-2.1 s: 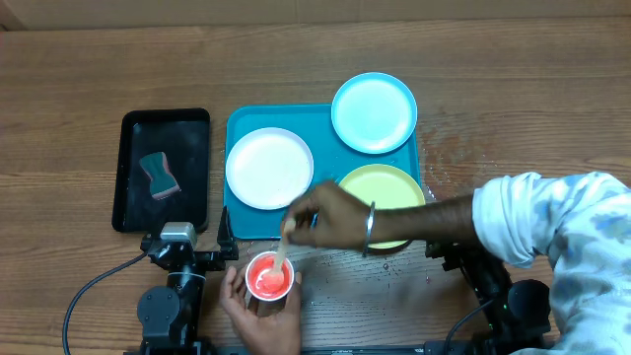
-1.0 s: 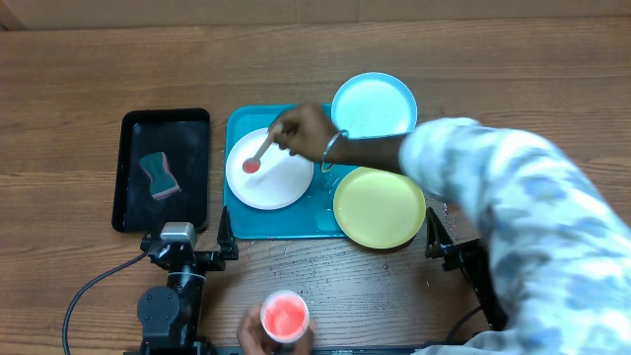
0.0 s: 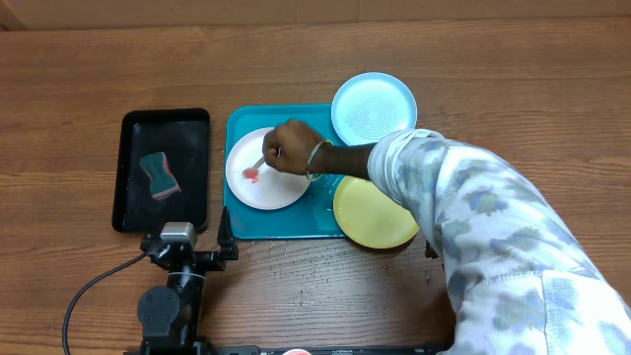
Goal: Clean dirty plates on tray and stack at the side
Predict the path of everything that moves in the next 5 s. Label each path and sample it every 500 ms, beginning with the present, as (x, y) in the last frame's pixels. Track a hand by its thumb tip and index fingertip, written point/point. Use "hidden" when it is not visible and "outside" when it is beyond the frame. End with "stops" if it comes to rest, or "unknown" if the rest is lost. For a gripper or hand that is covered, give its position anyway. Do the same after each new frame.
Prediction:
cup of red sauce: (297, 353) (282, 353) (280, 351) (290, 297) (296, 283) (295, 265) (301, 285) (304, 284) (303, 283) (307, 272) (301, 246)
wooden spoon: (262, 161) (280, 158) (287, 141) (300, 275) (312, 247) (347, 191) (382, 180) (391, 210) (382, 166) (317, 257) (330, 197)
hand on the left: outside outside outside (317, 302)/(266, 282) (322, 289)/(272, 266) (322, 266)/(272, 248) (326, 291)/(278, 269) (329, 291)/(282, 269) (327, 289)/(281, 265) (326, 288)/(290, 249) (327, 248)/(281, 225)
hand on the right: (268, 159)/(265, 153) (301, 155)/(298, 148) (305, 137)/(302, 131) (307, 267)/(296, 257) (322, 232)/(315, 223) (374, 168)/(370, 161) (402, 170)/(397, 165) (418, 195)/(413, 198) (405, 154)/(402, 149) (328, 251)/(317, 245) (359, 174)/(353, 170)

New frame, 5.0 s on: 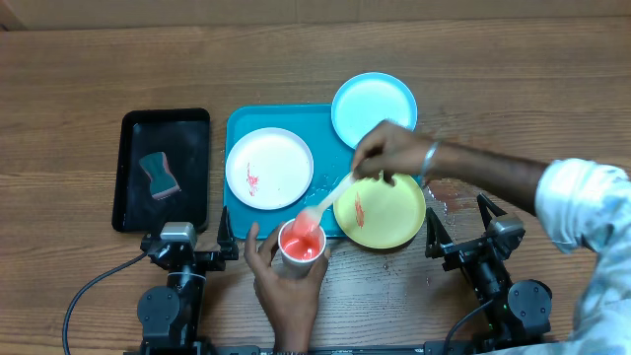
cup of red sauce: (301, 246) (302, 254) (298, 269) (304, 270) (299, 274) (291, 284) hidden hidden hidden hidden hidden
wooden spoon: (330, 197) (376, 110) (383, 113) (381, 123) (388, 104) (416, 74) hidden hidden hidden hidden hidden
hand on the left: (327, 248)/(281, 225) (327, 258)/(280, 233) (324, 275)/(276, 252) (329, 275)/(282, 251) (325, 279)/(278, 256) (318, 291)/(268, 267) outside outside outside outside outside
hand on the right: (359, 174)/(353, 170) (409, 96)/(403, 99) (411, 104)/(407, 106) (407, 113)/(402, 116) (415, 97)/(411, 99) (444, 68)/(440, 63) outside outside outside outside outside

